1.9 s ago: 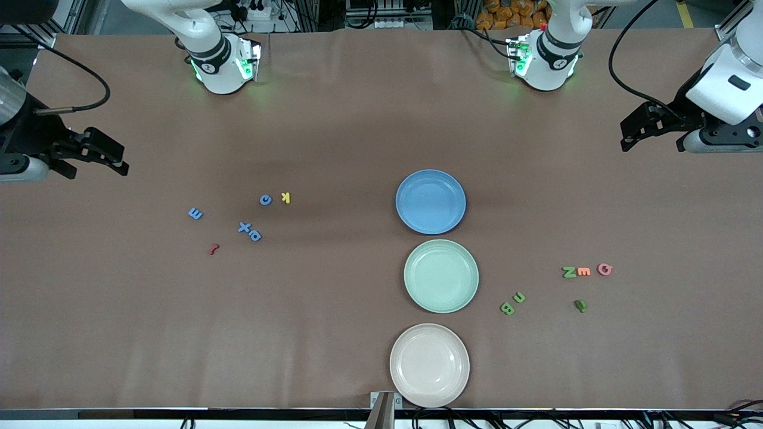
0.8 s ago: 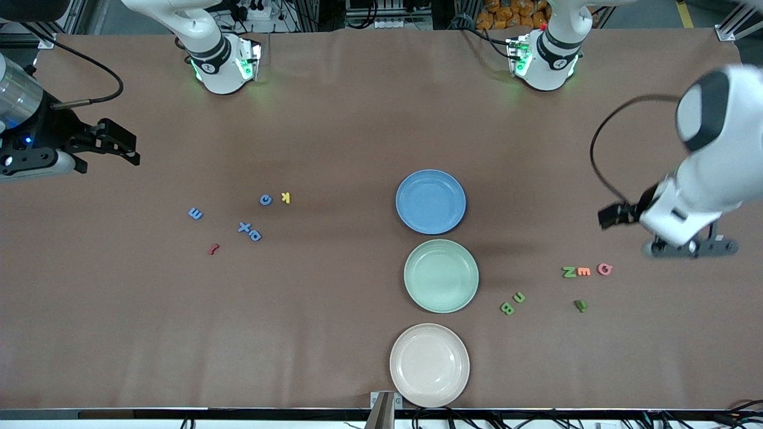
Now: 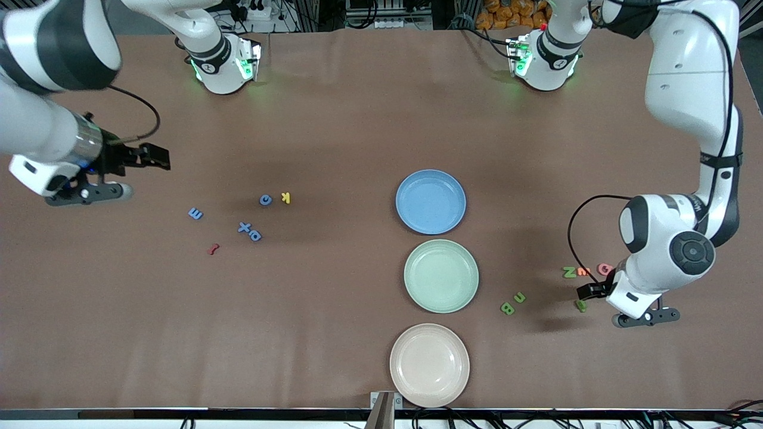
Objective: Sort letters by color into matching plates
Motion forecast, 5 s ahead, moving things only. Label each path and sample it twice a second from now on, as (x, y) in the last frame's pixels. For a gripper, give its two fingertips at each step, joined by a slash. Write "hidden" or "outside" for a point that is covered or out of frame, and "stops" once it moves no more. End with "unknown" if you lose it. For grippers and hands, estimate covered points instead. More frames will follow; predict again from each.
dark green letter P: (581, 305) (581, 305) hidden hidden hidden hidden (436, 276) stops
robot's left gripper: (584, 298)/(618, 293) (574, 307)/(605, 303) (582, 307)/(590, 306) (578, 310)/(581, 309) (536, 314)/(539, 312) (460, 288)/(463, 286) (457, 288)/(472, 281) (498, 303)/(521, 284) (483, 305)/(503, 284) (495, 317)/(514, 297) (497, 321)/(516, 301)
robot's right gripper: (127, 172)/(168, 166) (157, 202)/(190, 188) (173, 214)/(197, 194) (182, 218)/(199, 202) (187, 219)/(201, 206) (191, 217)/(197, 211) (198, 215)/(205, 209) (261, 202)/(269, 198) (338, 180)/(347, 178) (389, 168)/(398, 169) (412, 177)/(420, 178)

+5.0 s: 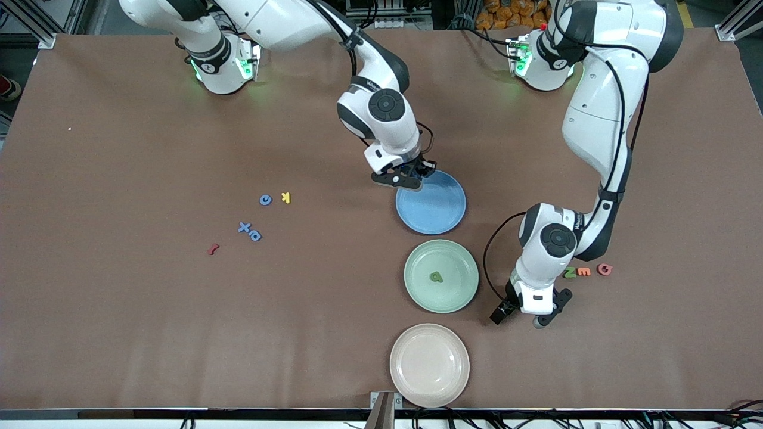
robot's left gripper: (497, 321)/(516, 301) (496, 322)/(513, 305) (501, 318)/(506, 314) (501, 310)/(505, 306) (458, 292)/(461, 288) (465, 302)/(481, 284) (519, 308)/(536, 283) (521, 309)/(538, 283) (519, 317)/(535, 292) (521, 318)/(534, 297) (523, 315)/(528, 307)
robot's right gripper: (412, 176)/(420, 178) (418, 183)/(435, 187) (382, 186)/(407, 191) (292, 179)/(318, 177) (254, 188)/(277, 184) (243, 199)/(266, 194) (250, 200)/(271, 195) (254, 202)/(273, 197) (257, 202)/(268, 199) (258, 207)/(270, 205) (309, 199)/(321, 199)

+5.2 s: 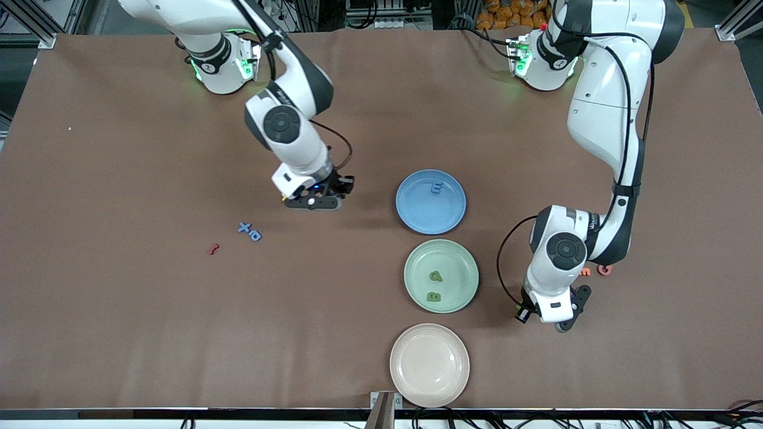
green letter N: hidden (569, 272) hidden hidden hidden (569, 272) (569, 272) (569, 272) (570, 279) (565, 285) (512, 284)
robot's left gripper: (523, 314)/(527, 307) (496, 304)/(501, 297) (452, 287)/(464, 272) (517, 304)/(531, 276) (548, 296)/(563, 268) (586, 294)/(589, 262) (578, 292)/(575, 261) (573, 291)/(570, 261) (572, 285)/(571, 271) (575, 293)/(573, 282) (512, 295)/(511, 283)
robot's right gripper: (331, 195)/(344, 195) (380, 191)/(392, 193) (401, 191)/(412, 195) (401, 198)/(415, 202) (372, 217)/(394, 221) (289, 215)/(312, 216) (249, 227)/(271, 221) (237, 240)/(257, 230) (245, 239)/(262, 229) (252, 239)/(260, 234) (268, 234)/(276, 230)

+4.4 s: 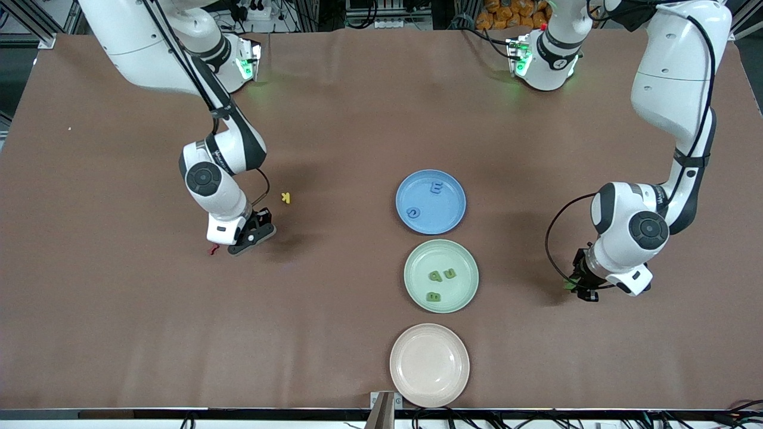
green letter N: (571, 285) (518, 284) (465, 283) (452, 284) stops
robot's left gripper: (575, 291)/(573, 279) (522, 297)/(521, 286) (461, 286)/(462, 275) (482, 304)/(488, 275) (548, 297)/(574, 275) (571, 271)/(606, 263) (557, 235)/(591, 229) (582, 196)/(618, 191) (596, 193)/(636, 190) (610, 188)/(656, 187) (611, 188)/(657, 188)
robot's right gripper: (251, 239)/(261, 233) (263, 235)/(271, 231) (320, 219)/(329, 217) (384, 204)/(394, 205) (412, 190)/(421, 191) (431, 200)/(440, 202) (422, 207)/(449, 214) (335, 205)/(366, 208) (258, 202)/(289, 200) (225, 219)/(255, 218) (226, 232)/(253, 230)

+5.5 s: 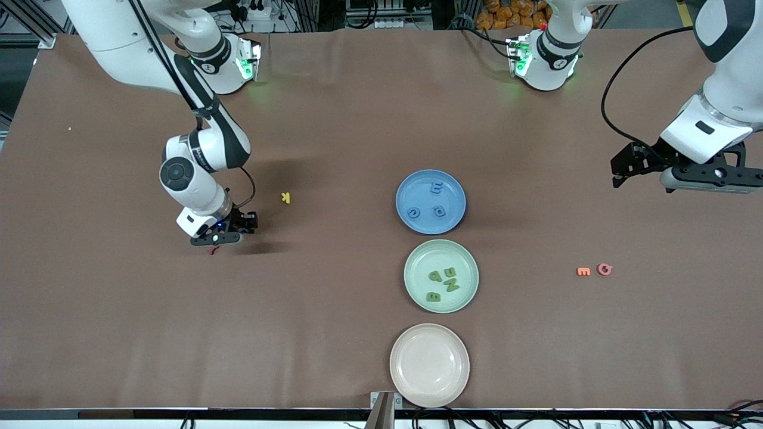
robot's right gripper: (234, 232)/(251, 231) (242, 231)/(252, 230) (294, 225)/(305, 226) (360, 220)/(370, 223) (406, 203)/(416, 206) (410, 192)/(422, 196) (386, 195)/(414, 207) (317, 175)/(350, 190) (216, 155)/(257, 166) (146, 157)/(193, 157) (110, 159)/(161, 156)

